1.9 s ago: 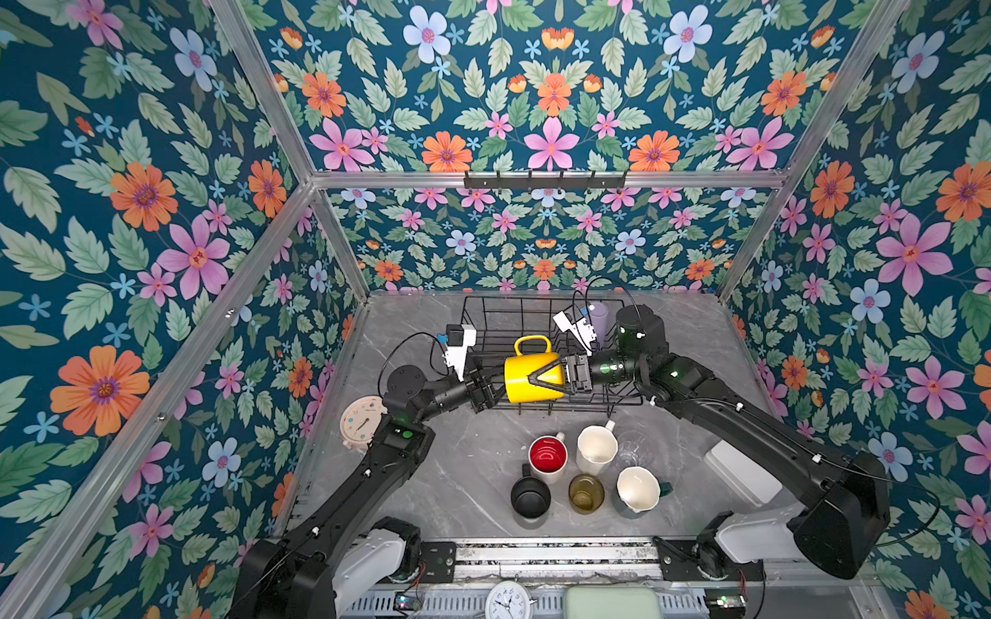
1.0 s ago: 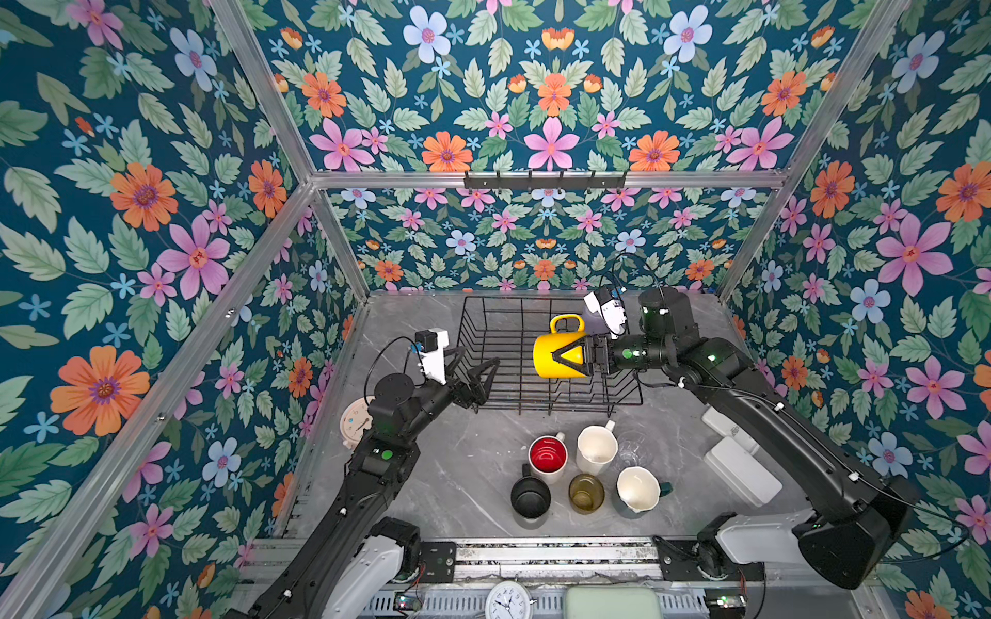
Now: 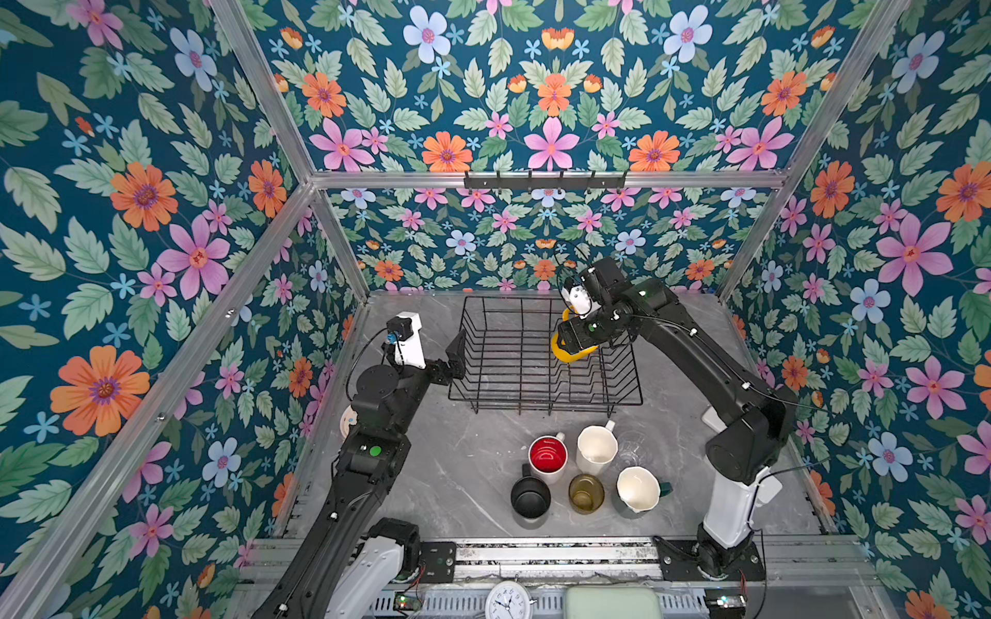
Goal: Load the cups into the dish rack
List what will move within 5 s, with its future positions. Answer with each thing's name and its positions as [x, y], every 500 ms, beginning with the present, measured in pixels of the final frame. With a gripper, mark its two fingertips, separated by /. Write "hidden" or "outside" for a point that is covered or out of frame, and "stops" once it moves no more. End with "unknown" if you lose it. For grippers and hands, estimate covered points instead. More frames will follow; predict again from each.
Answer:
robot's left gripper: [420, 325]/[464, 331] [419, 331]/[463, 337] [419, 331]/[462, 338] [420, 331]/[463, 338] [419, 331]/[463, 338] [419, 331]/[463, 338] [420, 331]/[462, 338] [417, 331]/[460, 337] [412, 333]/[455, 337] [403, 335]/[448, 336] [399, 336]/[445, 337]
robot's right gripper: [561, 344]/[590, 333] [554, 332]/[581, 319] [555, 331]/[581, 318] [551, 333]/[576, 319] [550, 339]/[574, 325] [549, 344]/[573, 331] [549, 343]/[575, 328] [551, 334]/[579, 322] [551, 376]/[579, 362] [553, 443]/[573, 432] [535, 489]/[552, 481]

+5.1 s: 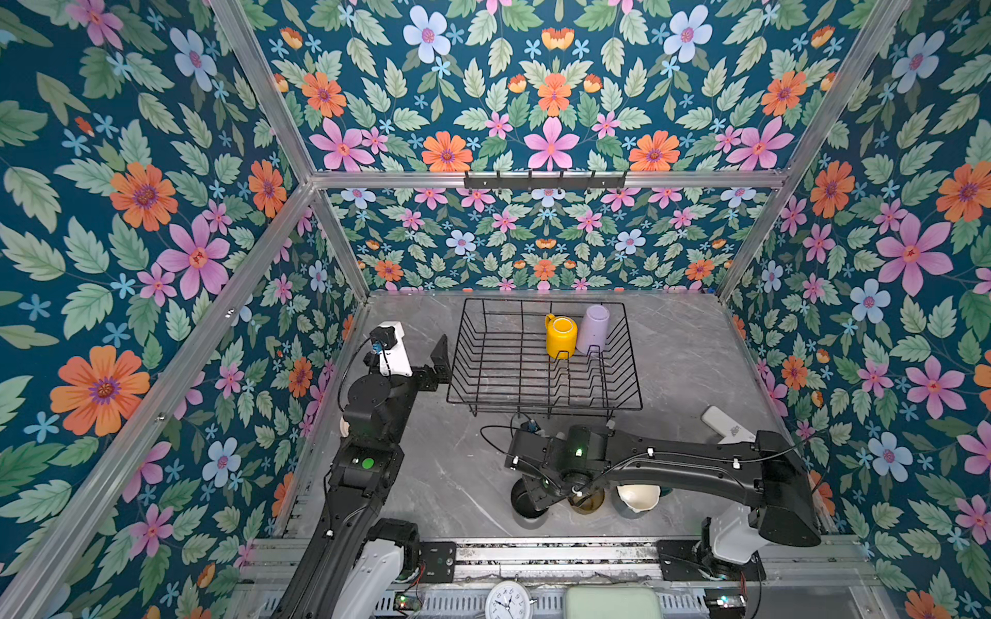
black mug: [530, 498] [530, 498] [523, 505] [515, 497] [522, 463] [561, 404] [582, 374] [565, 361] [548, 361] [528, 361] [515, 359]
robot's left gripper: [399, 336]/[444, 337] [398, 336]/[444, 337] [398, 336]/[443, 337] [397, 336]/[443, 336] [396, 336]/[442, 336] [413, 335]/[456, 340] [468, 336]/[496, 358] [488, 347]/[502, 376] [492, 351]/[500, 381] stops
robot's right gripper: [535, 494]/[552, 486] [539, 505]/[554, 500] [536, 504]/[543, 501] [532, 495]/[535, 493] [534, 462]/[538, 461] [573, 408]/[576, 409] [593, 380]/[595, 380] [574, 362]/[575, 362] [555, 357]/[556, 357] [534, 360]/[535, 359] [518, 356]/[518, 355]

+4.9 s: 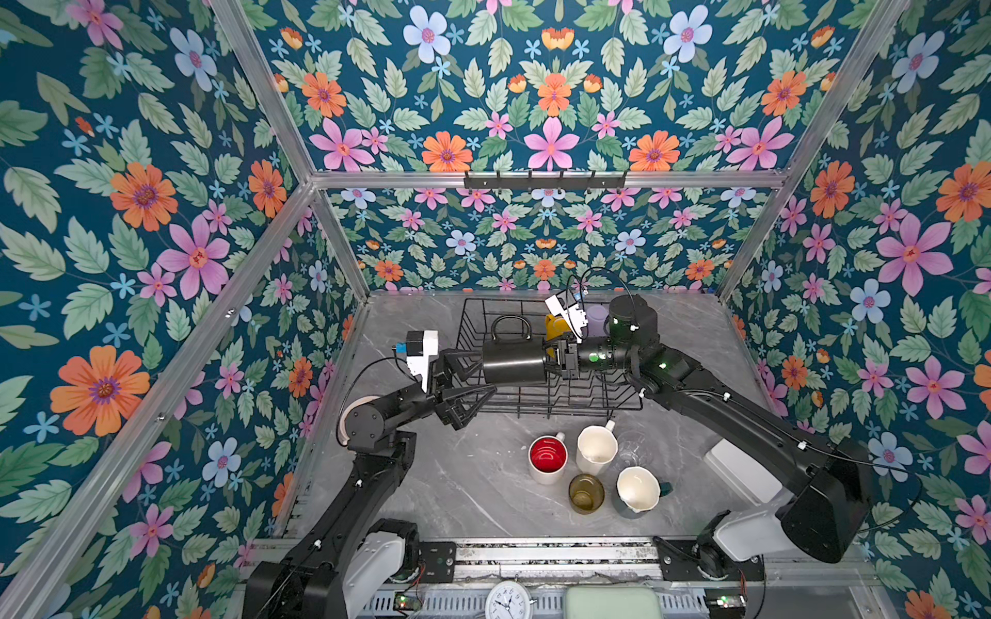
black mug: [516, 359] [514, 359] [520, 361] [529, 364] [520, 373] [501, 376] [495, 376] [492, 376] [490, 374] [488, 369] [484, 349]
robot's left gripper: [493, 355]/[497, 387] [488, 349]/[494, 380] [495, 358]/[498, 391] [494, 357]/[499, 390] [495, 357]/[500, 390] [495, 359]/[500, 394] [496, 363]/[500, 394] [497, 364]/[500, 394] [497, 363]/[500, 392] [495, 359]/[500, 386] [483, 338]/[498, 359]
robot's right gripper: [521, 358]/[522, 357] [514, 356]/[516, 354] [530, 358]/[532, 357] [542, 360]/[544, 359] [530, 370]/[531, 369] [507, 371]/[508, 369] [499, 373]/[499, 372] [498, 374]/[499, 373] [501, 371]/[503, 369] [510, 364]/[515, 360] [562, 360]/[587, 356]

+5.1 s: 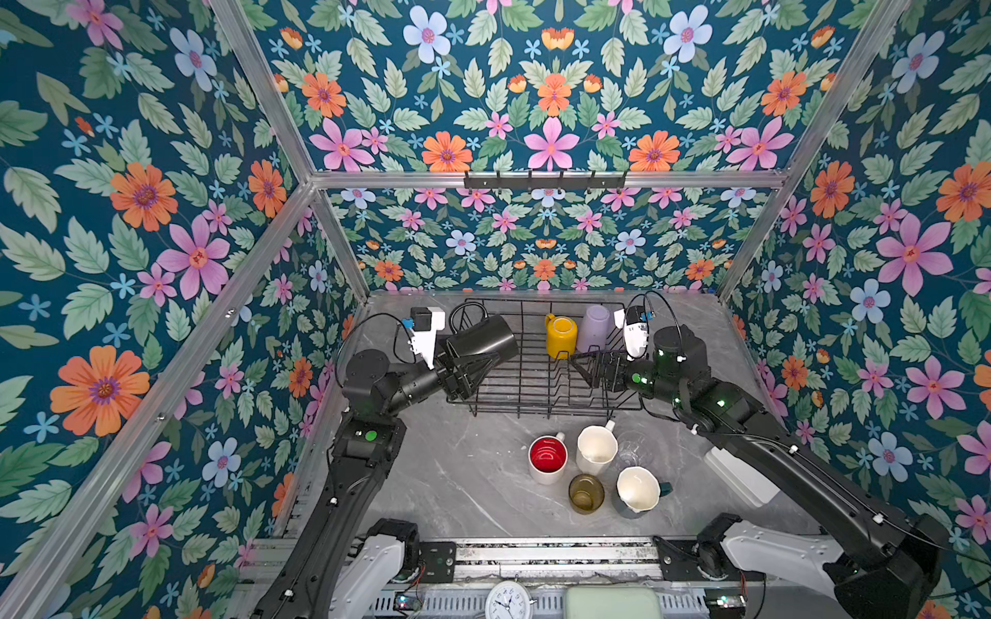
black mug: [483, 344] [482, 331] [508, 333] [538, 342] [552, 353] [558, 359] stops
robot's left gripper: [479, 336]/[497, 353] [472, 332]/[496, 335] [495, 335]/[523, 333] [524, 347]/[555, 345] [542, 360]/[573, 357] [544, 368]/[575, 364] [545, 372]/[575, 368] [547, 373]/[576, 369] [545, 373]/[578, 370] [545, 370]/[580, 367] [534, 354]/[571, 351]
robot's right gripper: [571, 358]/[599, 357] [598, 360]/[630, 363] [611, 367]/[645, 373] [616, 380]/[651, 384] [626, 385]/[659, 391] [620, 390]/[653, 394] [616, 394]/[646, 397] stops

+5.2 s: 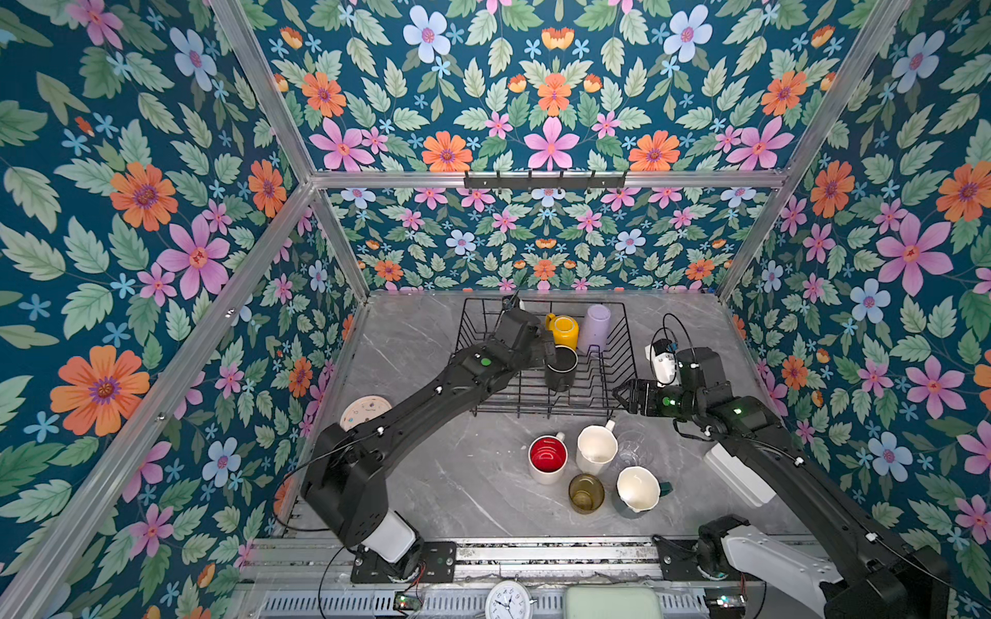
white mug with red interior: [547, 458] [547, 458] [547, 458] [547, 458] [547, 458] [541, 457] [531, 457] [523, 455] [534, 430] [536, 411] [535, 394]
robot's left gripper: [512, 346]/[551, 341] [437, 350]/[478, 340] [402, 360]/[445, 350] [393, 363]/[437, 352] [391, 368]/[436, 358] [389, 368]/[434, 357] [384, 369]/[430, 358] [382, 372]/[427, 359] [395, 368]/[439, 356] [428, 360]/[465, 353] [474, 359]/[499, 366]
robot's right gripper: [613, 392]/[638, 395] [580, 412]/[603, 408] [554, 435]/[568, 430] [553, 446]/[567, 443] [557, 448]/[571, 446] [555, 450]/[566, 448] [548, 451]/[550, 450] [539, 450]/[541, 449] [546, 427]/[549, 426] [576, 391]/[578, 391] [567, 381]/[569, 381]

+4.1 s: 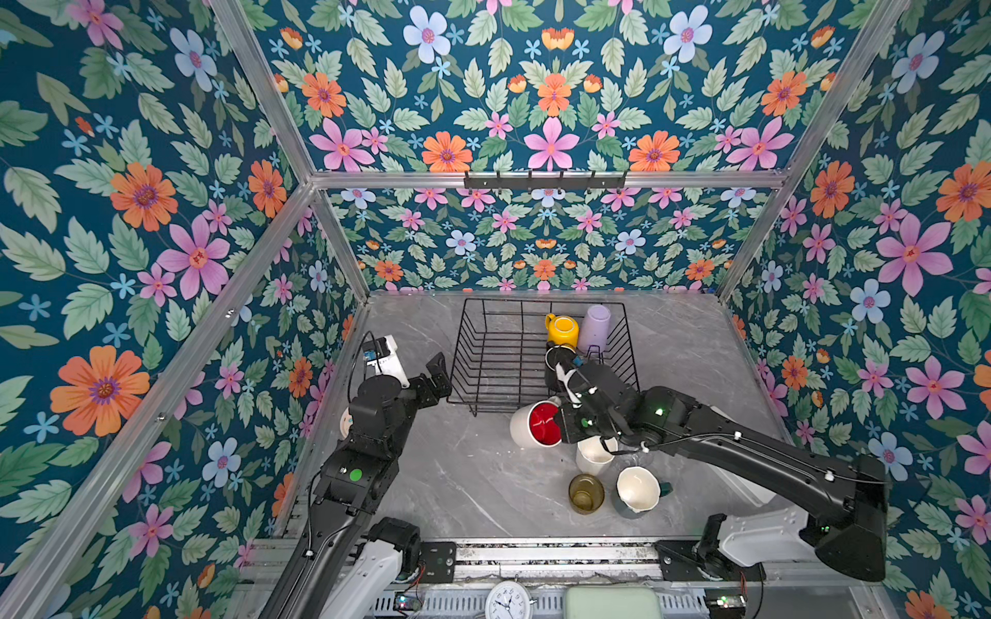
white mug with red interior: [537, 424] [536, 408] [534, 391] [533, 374] [518, 374] [509, 366] [514, 372] [514, 377] [513, 381] [511, 385] [496, 389]
robot's left gripper: [400, 366]/[443, 356] [436, 357]/[472, 353] [482, 362]/[504, 371] [501, 366]/[511, 383] [505, 371]/[510, 389] [499, 359]/[501, 374] [501, 360]/[502, 380] [503, 368]/[508, 389] [503, 369]/[509, 388] [505, 373]/[508, 395] [506, 378]/[506, 400]
robot's right gripper: [555, 419]/[557, 418] [576, 387]/[578, 387] [563, 379]/[564, 379] [546, 370]/[547, 370] [530, 371]/[531, 370] [518, 362]/[519, 360] [524, 365]/[525, 363] [539, 374]/[540, 372] [537, 376]/[538, 374] [527, 371]/[527, 369] [505, 375]/[505, 373]

